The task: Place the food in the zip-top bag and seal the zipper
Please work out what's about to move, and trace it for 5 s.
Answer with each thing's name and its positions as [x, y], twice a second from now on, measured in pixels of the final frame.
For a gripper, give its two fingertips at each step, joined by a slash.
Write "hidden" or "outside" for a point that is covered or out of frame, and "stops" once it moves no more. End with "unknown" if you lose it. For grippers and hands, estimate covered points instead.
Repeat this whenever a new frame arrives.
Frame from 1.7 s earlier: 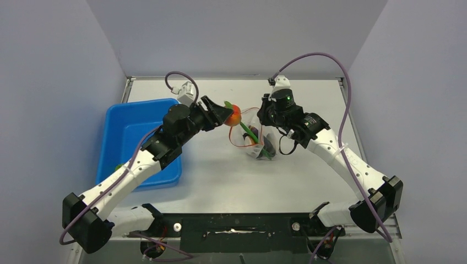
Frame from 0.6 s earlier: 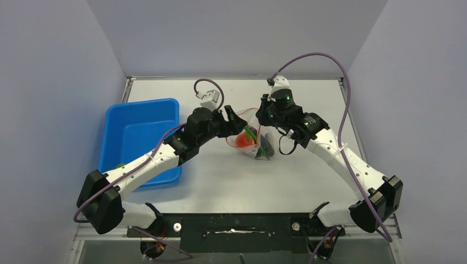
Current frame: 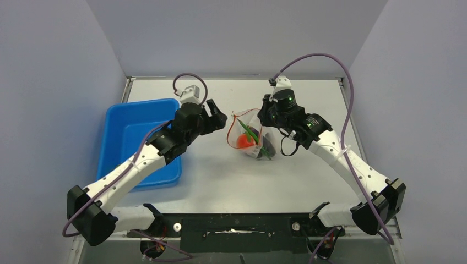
dark grape bunch: [263, 150] [266, 148] [263, 146] [264, 145] [264, 146] [265, 147] stops
robot's left gripper: [209, 121]/[225, 116] [168, 133]/[184, 123] [137, 155]/[153, 143] [124, 160]/[142, 148] [114, 165]/[134, 157] [112, 167]/[131, 159] [113, 171]/[131, 164] [116, 173]/[130, 168] [121, 167]/[130, 163] [131, 151]/[140, 147] [120, 166]/[137, 158]
robot's right gripper: [259, 115]/[260, 115] [260, 113]/[262, 112] [258, 108]/[259, 108] [256, 107]/[258, 107] [256, 110]/[258, 110] [257, 110]/[259, 110] [259, 109]/[261, 109] stops

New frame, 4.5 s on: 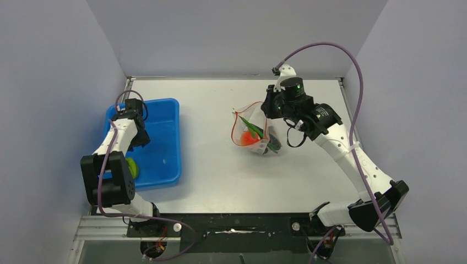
orange peach: [250, 138] [247, 136] [247, 136] [247, 135] [244, 134] [240, 133] [236, 133] [235, 133] [233, 133] stops
green star fruit: [131, 168] [131, 168] [133, 165] [137, 159] [149, 142] [162, 122] [180, 109] [209, 108] [231, 115] [235, 121] [239, 127]
clear zip-top bag with red zipper: [257, 129] [254, 128] [254, 128] [254, 128] [251, 127] [247, 128] [243, 129] stops
long green chili pepper: [258, 133] [255, 131] [255, 131] [255, 130] [252, 129] [249, 130] [245, 131] stops
dark grape bunch: [270, 144] [267, 144] [268, 143] [268, 142] [264, 142] [259, 144] [254, 144] [253, 144] stops
purple eggplant: [266, 135] [263, 134] [263, 134] [263, 133] [260, 132] [256, 134] [253, 135] stops
robot's left gripper: [131, 150]/[140, 147] [120, 166]/[137, 158] [124, 167]/[136, 161] [128, 162]/[139, 157] [142, 140]/[152, 134] [149, 118]/[159, 112] [170, 109]/[179, 102] [205, 111]/[210, 104] [231, 117]/[236, 110] [230, 120]/[236, 113] [225, 120]/[235, 112]
robot's right gripper: [262, 107]/[264, 107] [261, 107]/[263, 106] [260, 105]/[262, 105] [260, 105]/[262, 105] [257, 105]/[259, 105] [253, 107]/[254, 107] [248, 107]/[250, 107] [247, 106]/[249, 106] [246, 105]/[247, 105] stops

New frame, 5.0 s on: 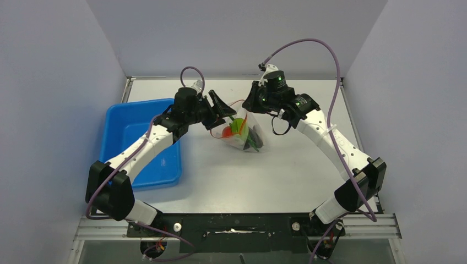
orange peach: [230, 132] [232, 131] [234, 131] [237, 129] [241, 129] [245, 130] [247, 130] [248, 130] [248, 130] [248, 132] [248, 134]
green star fruit: [239, 128] [242, 128] [244, 127] [247, 125] [252, 125] [256, 125] [259, 125] [260, 125] stops
clear zip-top bag with red zipper: [240, 128] [241, 128] [243, 127] [245, 126] [249, 125] [253, 125] stops
blue plastic bin: [140, 144] [140, 144] [140, 144] [141, 144] [147, 142] [153, 140] [162, 138] [157, 137] [144, 138] stops
long green chili pepper: [244, 133] [243, 129] [245, 129] [249, 128] [252, 128] [256, 128] stops
dark grape bunch: [250, 142] [252, 142] [254, 141] [257, 140] [261, 140] [265, 140] stops
purple eggplant: [250, 134] [252, 134] [254, 134] [257, 132] [259, 132] [262, 132] stops
robot's left gripper: [225, 120]/[235, 112] [203, 115]/[216, 110] [174, 137]/[186, 132] [174, 140]/[180, 139] [174, 142]/[179, 142] [179, 146]/[183, 149] [179, 160]/[181, 164] [176, 162]/[178, 166] [169, 152]/[172, 154] [168, 146]/[175, 149] [191, 117]/[199, 123]
robot's right gripper: [243, 106]/[244, 106] [245, 105]/[247, 105] [248, 105]/[250, 105] [252, 103]/[253, 103] [255, 103]/[257, 104] [262, 104]/[264, 104] [266, 103]/[268, 103] [267, 103]/[269, 103] [269, 102]/[270, 103] [269, 102]/[270, 102] [265, 104]/[266, 104]

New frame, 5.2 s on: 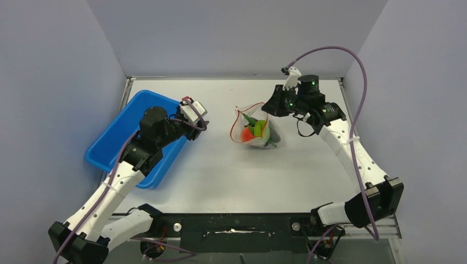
orange peach: [248, 135] [242, 150] [243, 153] [245, 158] [246, 159] [248, 159] stops
green star fruit: [260, 129] [255, 142] [254, 144] [253, 150] [254, 152] [256, 152] stops
clear zip-top bag with red zipper: [256, 128] [250, 140] [250, 142] [245, 147] [243, 150] [243, 152] [243, 153] stops
long green chili pepper: [258, 129] [251, 142] [250, 144] [241, 145] [240, 146] [241, 148] [243, 148] stops
dark grape bunch: [269, 139] [264, 151] [263, 150] hidden hidden hidden hidden hidden hidden hidden hidden
beige mushroom: [256, 141] [249, 155] [247, 157] [240, 160] [240, 161] [241, 161] stops
purple eggplant: [264, 133] [258, 144] hidden hidden hidden hidden hidden hidden hidden hidden hidden
robot's left gripper: [201, 112]/[208, 121] [219, 118]/[223, 129] [228, 131]/[229, 133] [230, 133]/[230, 136] [232, 136]/[233, 138] [231, 138]/[232, 140] [230, 139]/[231, 141] [227, 138]/[228, 144] [226, 142]/[228, 148] [229, 142]/[229, 143] [229, 142]/[230, 143]
robot's right gripper: [262, 108]/[264, 108] [255, 117]/[256, 116] [251, 121]/[251, 120] [252, 122]/[259, 116] [237, 135]/[241, 121] [230, 142]/[231, 127] [230, 139]/[230, 137] [232, 142]/[232, 140] [233, 142]/[233, 140] [233, 143]/[233, 139] [232, 146]/[231, 139]

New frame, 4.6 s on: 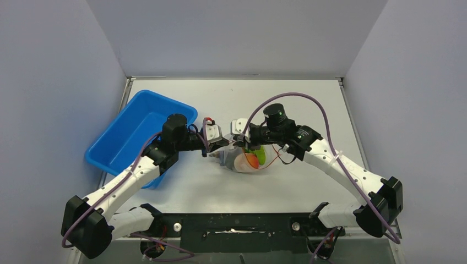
orange peach: [251, 160] [250, 160] [251, 159] [253, 156] [255, 154] [255, 153] [255, 152] [252, 149] [248, 145] [246, 143] [244, 142]
green star fruit: [259, 155] [259, 155] [260, 154] [261, 153] [263, 152] [263, 151] [262, 149] [260, 147] [258, 145] stops
clear zip-top bag with red zipper: [246, 155] [246, 155] [246, 155] [247, 154] [247, 153] [247, 153] [245, 153] [240, 151] [237, 150] stops
long green chili pepper: [245, 150] [245, 150] [246, 149] [247, 148] [248, 147] [248, 147] [247, 146] [243, 144] [239, 142] stops
beige mushroom: [244, 163] [244, 163] [244, 162] [245, 160] [247, 160] [247, 160] [246, 159] [244, 157] [242, 155] stops
robot's left gripper: [229, 142]/[229, 143] [229, 142]/[230, 144] [228, 142]/[228, 143] [221, 139]/[222, 140] [223, 133]/[225, 142] [234, 139]/[234, 144] [232, 140]/[232, 141] [220, 134]/[220, 135] [213, 131]/[213, 133] [209, 130]/[209, 132] [206, 129]/[207, 130]
robot's right gripper: [233, 144]/[233, 138] [231, 146]/[231, 139] [230, 144]/[229, 141] [233, 141]/[233, 138] [237, 142]/[237, 139] [235, 142]/[234, 139] [234, 142]/[234, 139] [238, 139]/[238, 135] [245, 137]/[245, 134] [253, 134]/[253, 131] [266, 133]/[267, 130]

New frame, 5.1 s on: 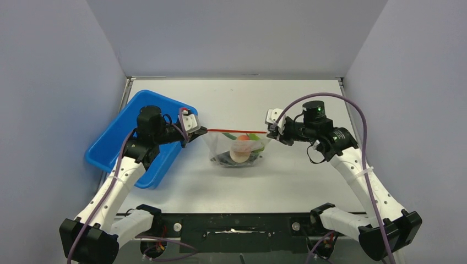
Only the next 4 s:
orange peach: [244, 141] [244, 142] [244, 143] [236, 149] [249, 125] [262, 111] [266, 111] stops
green star fruit: [256, 144] [256, 144] [262, 146] [265, 148] [271, 134] [277, 128] [284, 129] stops
clear zip-top bag with red zipper: [238, 148] [239, 149] [242, 149] [245, 145] [261, 127] [271, 120] [275, 123] stops
dark grape bunch: [233, 159] [234, 160] [242, 162] [247, 161] [254, 140] [261, 128] [267, 126] stops
beige mushroom: [240, 153] [241, 154] [247, 155] [249, 152] [259, 130] [269, 117] [280, 114] stops
robot's left gripper: [206, 129]/[207, 130] [207, 130]/[207, 131] [200, 122]/[204, 131] [195, 115]/[203, 127] [192, 113]/[202, 127] [188, 113]/[201, 125] [177, 110]/[194, 116] [172, 108]/[190, 109] [168, 109]/[186, 109]
robot's right gripper: [268, 134]/[269, 131] [274, 136]/[275, 133] [273, 133]/[274, 130] [274, 124]/[276, 122] [295, 116]/[297, 116] [302, 119]/[306, 120] [297, 113]/[316, 119] [290, 111]/[310, 112] [282, 115]/[302, 112]

